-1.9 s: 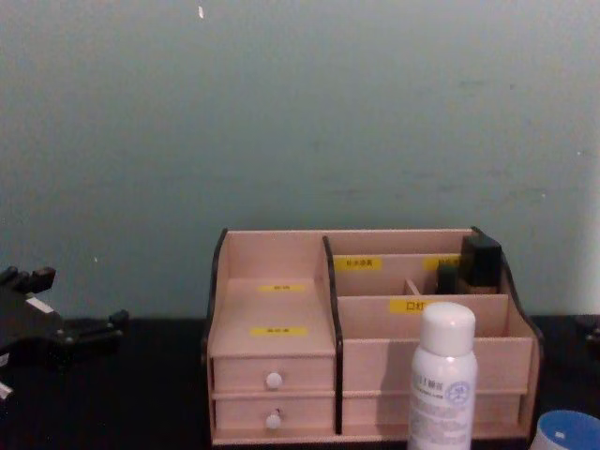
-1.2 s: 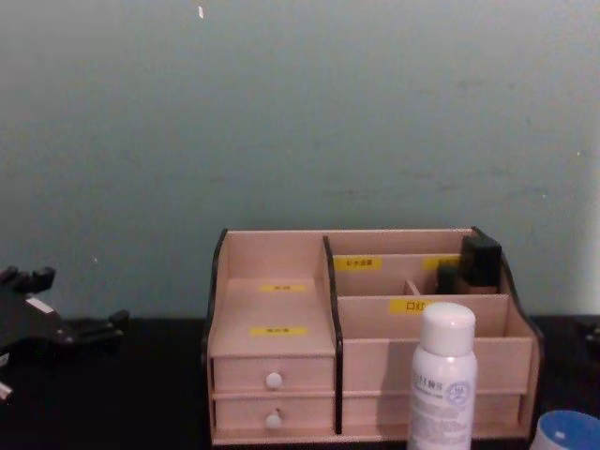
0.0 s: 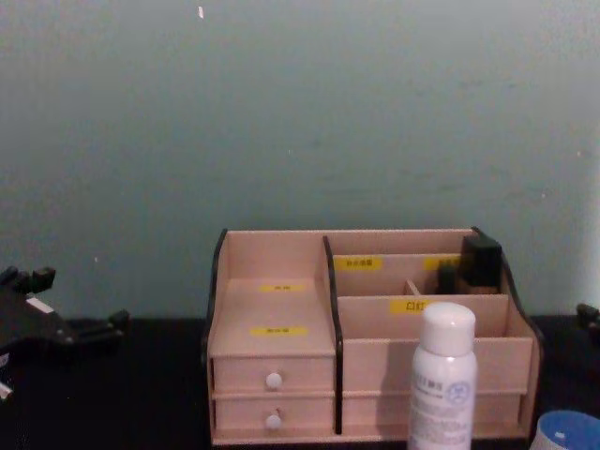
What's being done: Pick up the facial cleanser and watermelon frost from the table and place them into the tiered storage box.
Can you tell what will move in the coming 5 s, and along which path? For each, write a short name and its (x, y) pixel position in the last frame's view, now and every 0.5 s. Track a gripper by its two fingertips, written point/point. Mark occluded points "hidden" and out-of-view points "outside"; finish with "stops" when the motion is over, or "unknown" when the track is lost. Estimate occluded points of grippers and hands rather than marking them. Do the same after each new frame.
robot's right gripper: (587, 313)/outside (590, 301)/outside (550, 338)/outside (486, 386)/(544, 329) (453, 406)/(509, 356) (432, 409)/(488, 363) (415, 411)/(470, 367) (411, 402)/(468, 360) (407, 401)/(463, 361) (403, 407)/(459, 368) (403, 407)/(460, 368)

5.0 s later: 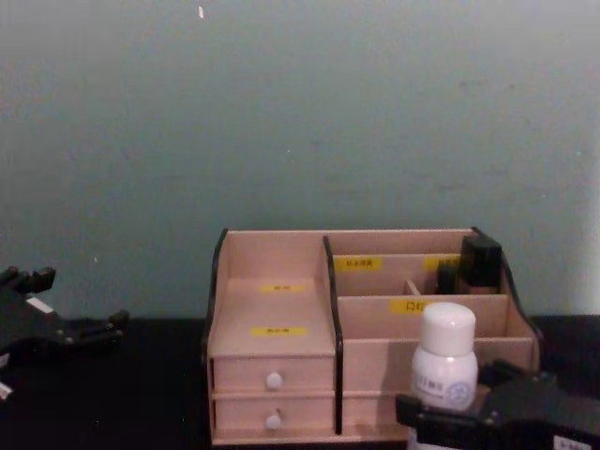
white spray bottle: (442, 397) (443, 397) (444, 396) (447, 368) (449, 297) (451, 210) (428, 192) (408, 202) (402, 212) (396, 222) (390, 233)
robot's right gripper: (403, 407)/(460, 368) (411, 399)/(450, 372) (414, 397)/(447, 374) (414, 388)/(447, 365) (420, 292)/(453, 275) (422, 202)/(457, 191) (401, 187)/(435, 177) (381, 196)/(415, 186) (372, 200)/(405, 190) (369, 210)/(402, 198) (367, 227)/(399, 216)

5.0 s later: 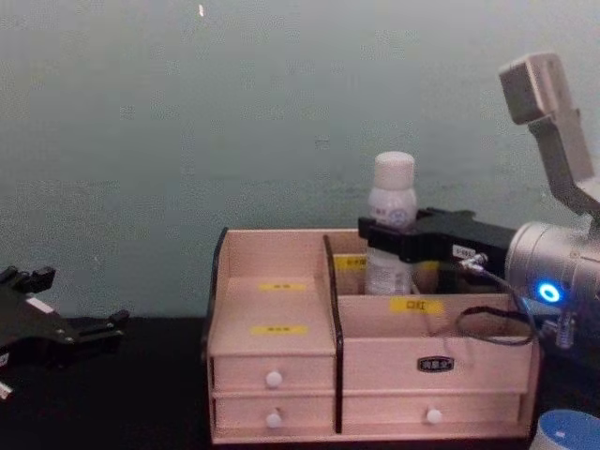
white spray bottle: (390, 233) (388, 250) (388, 260) (389, 263) stops
robot's right gripper: (367, 227)/(399, 216) (365, 245)/(397, 233) (365, 252)/(397, 241) (366, 251)/(398, 240) (358, 254)/(407, 237) (356, 256)/(410, 236) (372, 212)/(429, 192) (436, 214)/(495, 189) (515, 271)/(569, 235) (569, 366)/outside (572, 420)/outside

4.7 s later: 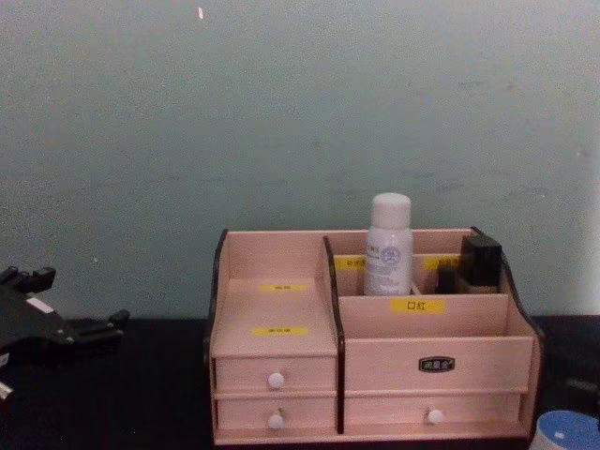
robot's right gripper: (574, 391)/outside (570, 430)/outside (566, 445)/outside outside outside outside outside outside outside outside outside

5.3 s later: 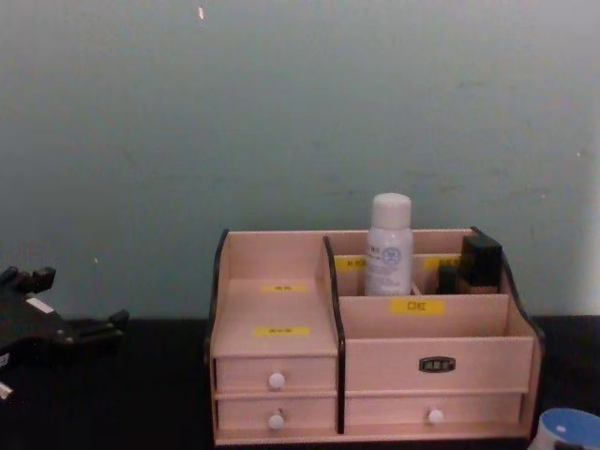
frosted jar with blue lid: (565, 448) (565, 448) (558, 443) (502, 397) (447, 350) (392, 314) (345, 297) (309, 285) (295, 285) (289, 291) (289, 293)
robot's right gripper: outside outside (562, 447)/(596, 423) (527, 409)/(559, 383) (451, 340)/(482, 314) (385, 302)/(417, 277) (331, 286)/(364, 262) (299, 276)/(332, 252) (284, 276)/(317, 253) (280, 283)/(314, 261) (279, 285)/(313, 265)

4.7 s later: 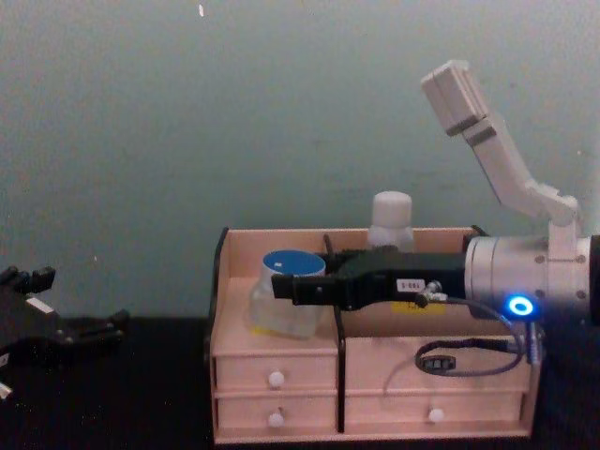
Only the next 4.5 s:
robot's right gripper: (279, 285)/(312, 264) (280, 284)/(314, 265) (281, 283)/(315, 265) (277, 285)/(317, 263) (275, 288)/(322, 262) (294, 243)/(343, 214) (439, 272)/(481, 232) (581, 266)/outside (582, 316)/outside (584, 314)/outside

